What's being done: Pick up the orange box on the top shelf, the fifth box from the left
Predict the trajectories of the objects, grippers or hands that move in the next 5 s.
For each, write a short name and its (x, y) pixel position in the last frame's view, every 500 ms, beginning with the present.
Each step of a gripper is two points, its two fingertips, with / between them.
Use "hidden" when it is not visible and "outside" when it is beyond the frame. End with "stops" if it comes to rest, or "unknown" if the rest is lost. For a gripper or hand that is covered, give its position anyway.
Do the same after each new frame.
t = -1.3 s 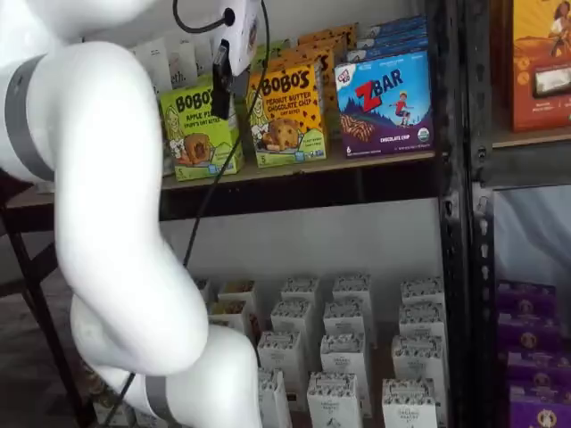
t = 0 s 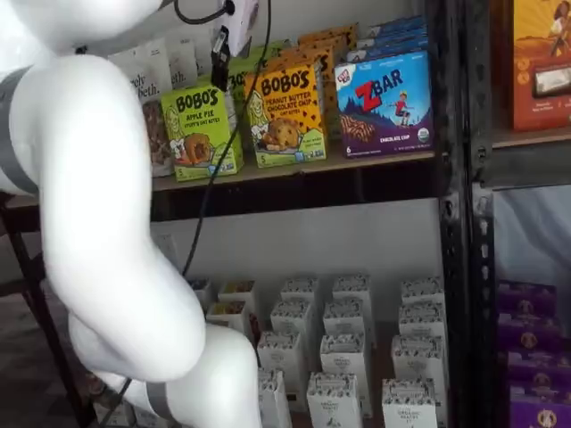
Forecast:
gripper: (220, 86)/(241, 55) (241, 80)/(259, 47) (255, 85)/(270, 54) (272, 80)/(284, 52) (284, 88)/(295, 64) (285, 100)/(296, 80) (287, 100)/(297, 79) (286, 96)/(296, 80) (287, 97)/(294, 85) stops

